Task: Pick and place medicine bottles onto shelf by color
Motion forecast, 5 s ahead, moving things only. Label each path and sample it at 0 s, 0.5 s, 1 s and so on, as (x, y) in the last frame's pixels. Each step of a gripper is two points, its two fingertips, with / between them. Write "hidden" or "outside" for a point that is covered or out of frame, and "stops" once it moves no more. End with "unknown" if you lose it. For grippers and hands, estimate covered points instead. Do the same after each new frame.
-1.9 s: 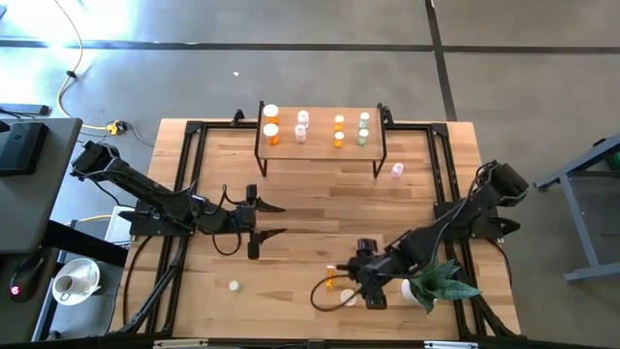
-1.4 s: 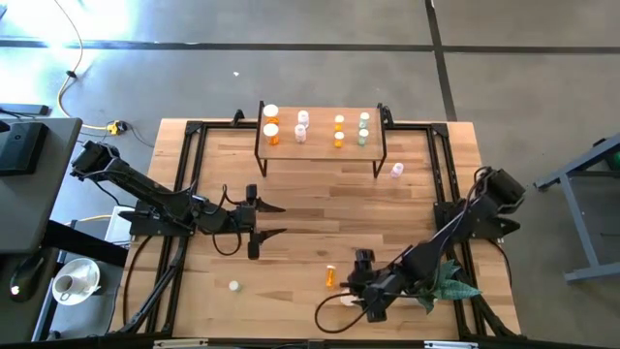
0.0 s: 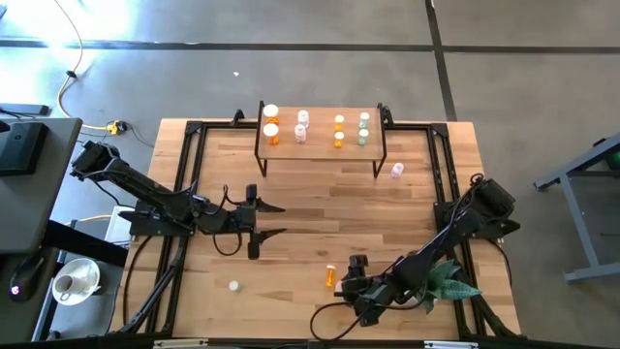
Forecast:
large orange pill bottle: (343, 290) (343, 288) (343, 288) (339, 280) (329, 259) (320, 238) (305, 184) (301, 127) (295, 103) (281, 128) (273, 147)
robot's left gripper: (286, 212)/(287, 229) (286, 212)/(287, 229) (286, 212)/(287, 229) (286, 212)/(287, 229) (279, 198)/(286, 218) (279, 203)/(283, 224) (264, 185)/(271, 206) (256, 166)/(265, 185) (257, 174)/(264, 193) (257, 178)/(263, 198) (257, 181)/(263, 200)
robot's right gripper: (345, 303)/(342, 282) (343, 299)/(341, 278) (342, 297)/(340, 279) (341, 295)/(340, 280) (338, 287)/(338, 273) (322, 248)/(324, 234) (299, 188)/(304, 174) (300, 128)/(307, 115) (292, 93)/(302, 81) (278, 135)/(284, 123) (269, 157)/(272, 145)

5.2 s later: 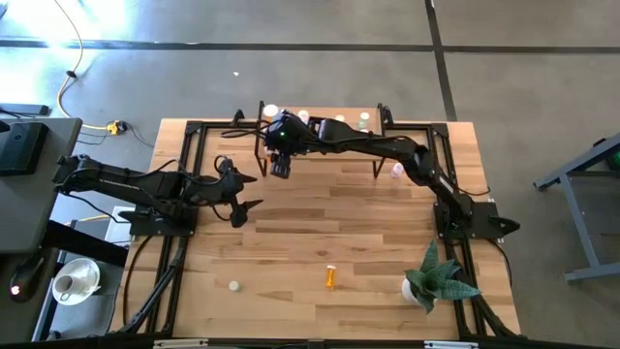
robot's right gripper: (269, 155)/(272, 142) (269, 149)/(273, 137) (270, 148)/(273, 136) (270, 147)/(274, 135) (270, 148)/(274, 133) (275, 146)/(280, 131) (280, 153)/(284, 138) (277, 156)/(281, 141) (291, 168)/(294, 153) (317, 200)/(316, 186) (336, 216)/(336, 202)

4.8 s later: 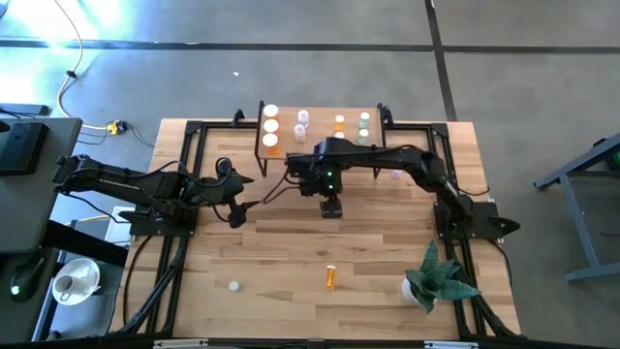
robot's right gripper: (330, 211)/(329, 196) (347, 216)/(348, 202) (372, 187)/(380, 173) (394, 141)/(408, 133) (403, 139)/(418, 136) (395, 157)/(409, 155) (391, 163)/(404, 161) (394, 163)/(408, 162) (394, 166)/(407, 164) (397, 167)/(406, 165) (399, 166)/(406, 165)

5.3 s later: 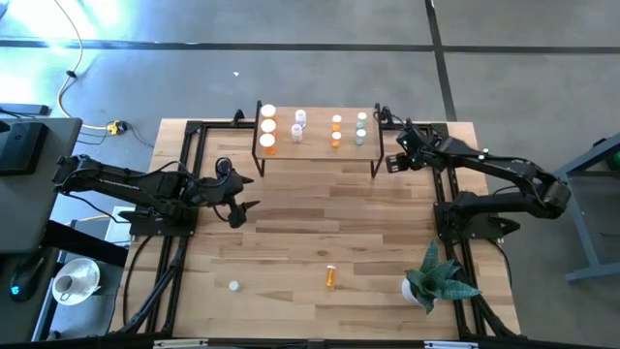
white medicine bottle: hidden (397, 142) hidden (359, 112) (344, 116) (315, 131) (302, 139) (300, 139) (299, 140) stops
robot's right gripper: (399, 162)/(406, 161) (402, 143)/(409, 141) (396, 125)/(403, 123) (372, 115)/(378, 112) (344, 112)/(350, 109) (314, 138)/(320, 133) (298, 144)/(303, 140) stops

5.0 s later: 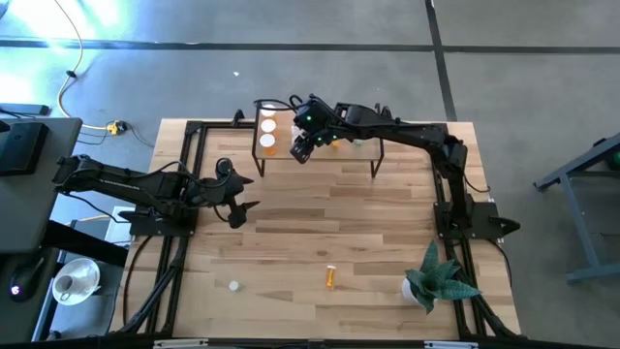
small orange pill bottle: (330, 276) (330, 276) (330, 276) (330, 276) hidden hidden hidden hidden hidden hidden (296, 247)
robot's left gripper: (254, 183)/(259, 202) (254, 183)/(259, 202) (254, 183)/(259, 202) (254, 184)/(260, 203) (254, 185)/(260, 203) (254, 185)/(260, 203) (254, 184)/(260, 203) (254, 184)/(260, 203) (254, 184)/(260, 203) (256, 185)/(260, 206) (272, 202)/(268, 224)
robot's right gripper: (295, 144)/(303, 136) (303, 149)/(310, 139) (322, 202)/(326, 190) (342, 241)/(347, 230) (328, 274)/(337, 265) (320, 275)/(331, 269) (323, 277)/(334, 271) (326, 279)/(337, 273) (333, 282)/(339, 277) (317, 271)/(320, 266) (306, 242)/(309, 236)

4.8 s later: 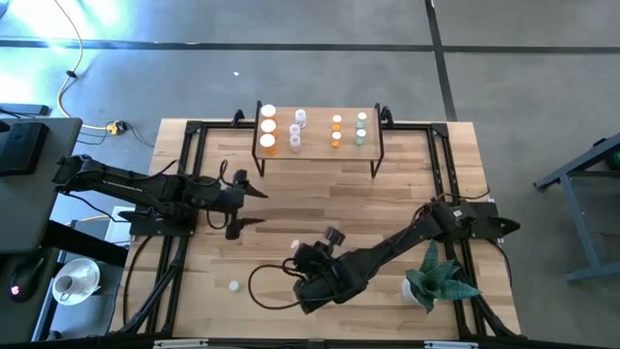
small orange pill bottle: (301, 250) (289, 243) (277, 238) (267, 243) (264, 244) (264, 247) (265, 249) (266, 247) (270, 240) stops
robot's left gripper: (267, 197)/(265, 219) (270, 201)/(266, 223) (274, 214)/(267, 238) (270, 226)/(261, 251) (277, 235)/(268, 261) (272, 240)/(267, 257) (273, 242)/(269, 255) (273, 242)/(270, 253) (278, 237)/(275, 247) (278, 235)/(277, 243) (278, 235)/(277, 242)
robot's right gripper: (304, 254)/(307, 249) (306, 230)/(310, 225) (278, 244)/(279, 237) (269, 247)/(270, 240) (266, 246)/(267, 239) (268, 252)/(268, 245) (267, 252)/(267, 245) (267, 250)/(268, 243) (278, 250)/(279, 235) (277, 245)/(280, 230) (280, 240)/(281, 233)

